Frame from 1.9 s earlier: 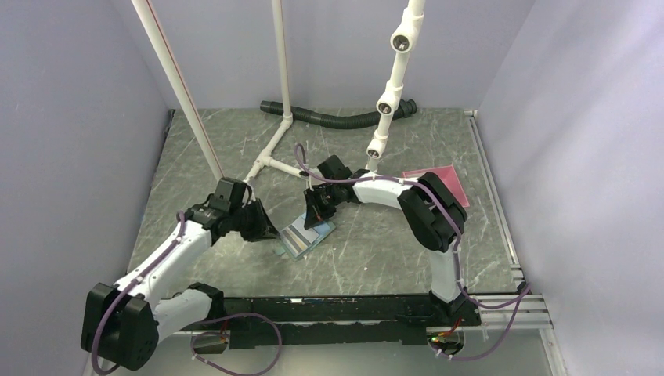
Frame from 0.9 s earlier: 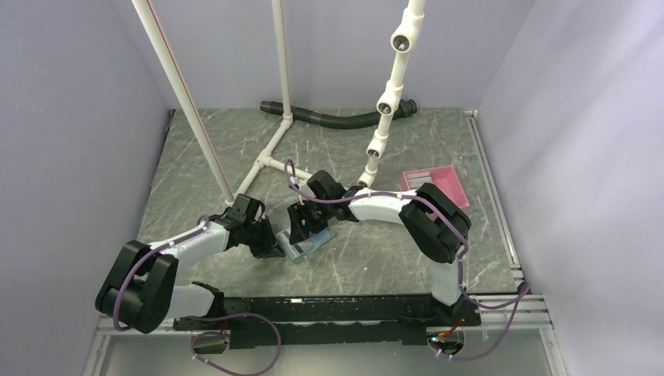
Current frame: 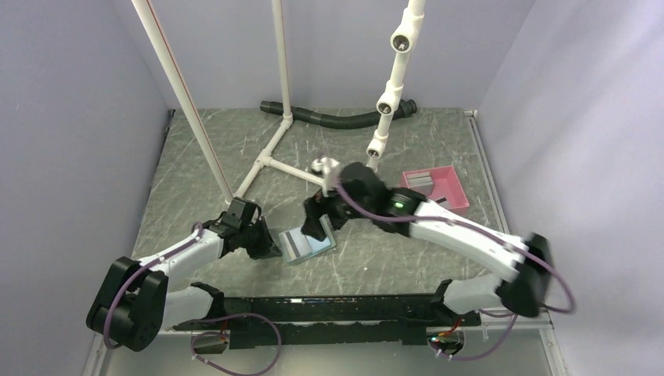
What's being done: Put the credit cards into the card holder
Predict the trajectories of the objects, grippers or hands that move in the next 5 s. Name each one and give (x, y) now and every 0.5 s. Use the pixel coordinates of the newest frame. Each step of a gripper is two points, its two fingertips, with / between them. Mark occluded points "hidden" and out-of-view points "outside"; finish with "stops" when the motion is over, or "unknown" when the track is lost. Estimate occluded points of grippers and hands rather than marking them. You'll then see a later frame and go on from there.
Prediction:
grey credit card with black stripe: (420, 184) (420, 184) (420, 187) (420, 188) (419, 187) (419, 186) (418, 184) (419, 182) (396, 195) (350, 234) (330, 242)
robot's left gripper: (281, 252)/(281, 252) (279, 253)/(279, 253) (279, 253)/(279, 253) (280, 251)/(280, 251) (280, 250)/(280, 250) (280, 249)/(280, 249) (280, 249)/(280, 249) (280, 249)/(280, 249) (269, 240)/(290, 231) (316, 241)/(327, 241) (330, 247)/(330, 247)
robot's right gripper: (303, 231)/(322, 212) (388, 210)/(416, 213) (419, 180)/(439, 201) (419, 172)/(428, 194) (419, 173)/(424, 190) (420, 175)/(423, 187) (422, 176)/(424, 182) (428, 180)/(428, 180) (420, 181)/(420, 181) (344, 240)/(344, 240) (337, 238)/(338, 237)

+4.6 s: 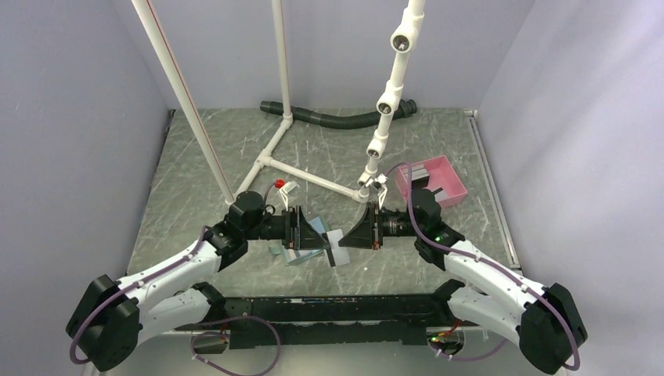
grey credit card with black stripe: (336, 247) (328, 240) (298, 236) (299, 238) stops
robot's left gripper: (322, 244)/(329, 245) (325, 243)/(325, 243) (294, 236)/(294, 236) (297, 243)/(297, 243) (301, 244)/(301, 244) (302, 244)/(302, 244) (299, 239)/(299, 239) (301, 240)/(301, 240) (304, 242)/(304, 242) (297, 243)/(305, 237) (298, 243)/(299, 242)
robot's right gripper: (339, 242)/(339, 242) (336, 231)/(342, 227) (319, 232)/(320, 232) stops

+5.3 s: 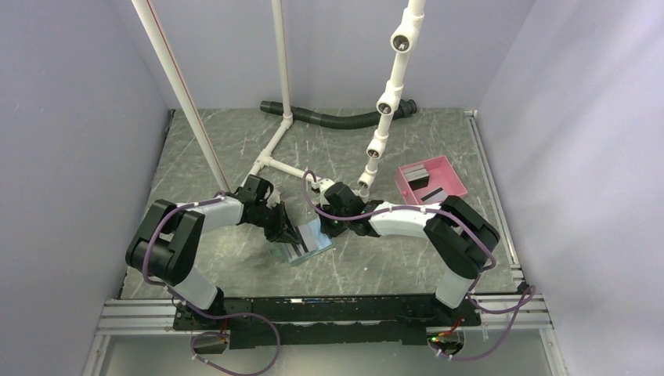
robot's left gripper: (300, 242)/(300, 242) (301, 243)/(301, 243) (301, 243)/(301, 243) (298, 244)/(298, 244) (295, 243)/(295, 243) (296, 243)/(296, 243) (299, 242)/(299, 242) (303, 242)/(303, 242) (304, 241)/(308, 239) (297, 242)/(304, 237) (302, 239)/(313, 233)

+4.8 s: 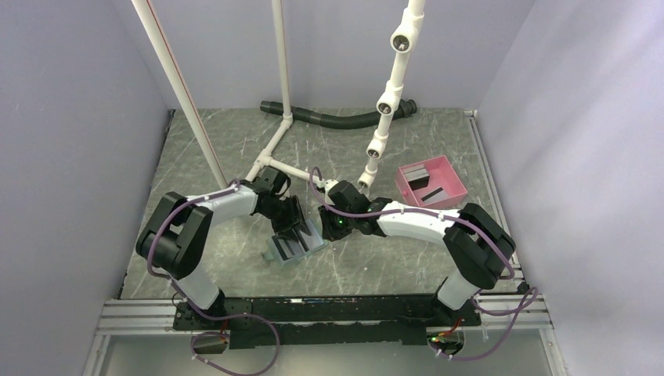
robot's left gripper: (299, 240)/(310, 234) (304, 235)/(317, 229) (287, 239)/(301, 234) (273, 251)/(276, 249) (275, 257)/(276, 256) (270, 255)/(278, 251) (304, 236)/(304, 236) (306, 239)/(306, 239) (306, 238)/(306, 238) (306, 239)/(306, 239) (301, 236)/(302, 236)
robot's right gripper: (323, 236)/(327, 234) (321, 236)/(325, 234) (309, 243)/(319, 239) (298, 244)/(308, 241) (289, 249)/(297, 245) (307, 229)/(320, 225) (318, 233)/(325, 232) (318, 237)/(326, 235) (319, 237)/(325, 236) (316, 238)/(321, 237) (308, 241)/(314, 239)

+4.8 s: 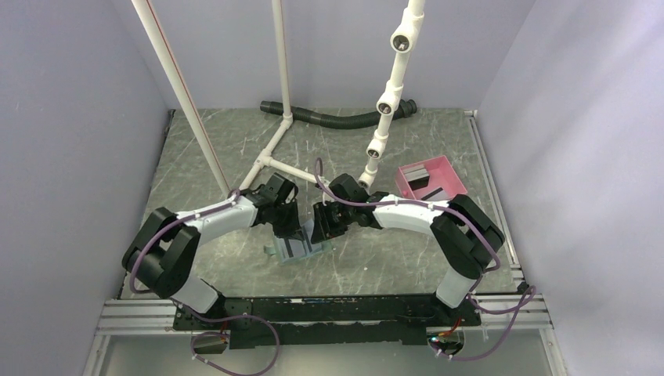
grey credit card with black stripe: (312, 238) (311, 237) (310, 237) (310, 237) (307, 237) (302, 239) (300, 241) (297, 243) stops
robot's left gripper: (303, 237)/(303, 237) (292, 232)/(303, 229) (296, 228)/(305, 223) (292, 230)/(301, 226) (290, 234)/(297, 231) (284, 242)/(291, 239) (284, 242)/(290, 239) (283, 242)/(290, 239) stops
robot's right gripper: (312, 241)/(317, 240) (305, 242)/(310, 240) (306, 242)/(307, 242) (305, 243)/(306, 243) (304, 244)/(306, 243) (302, 247)/(312, 242) (295, 253)/(313, 236) (292, 257)/(310, 239) (292, 256)/(308, 240) (298, 247)/(304, 242) (303, 242)/(305, 241)

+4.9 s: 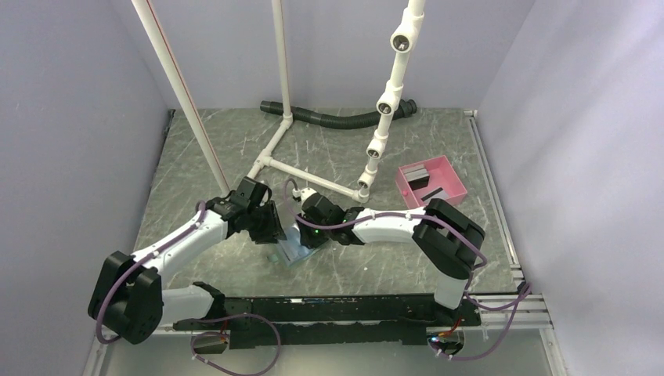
robot's left gripper: (278, 240)/(285, 237) (283, 240)/(286, 239) (295, 238)/(295, 237) (291, 250)/(291, 250) (292, 249)/(292, 249) (291, 248)/(291, 248) (288, 248)/(290, 247) (299, 238)/(302, 237) (293, 247)/(297, 246) stops
robot's right gripper: (302, 242)/(305, 241) (304, 243)/(307, 242) (305, 243)/(307, 242) (303, 243)/(311, 238) (293, 256)/(312, 239) (326, 228)/(338, 223) (373, 193)/(392, 189) (423, 187)/(439, 198) (414, 165)/(428, 185) (414, 165)/(424, 185) (416, 161)/(423, 178)

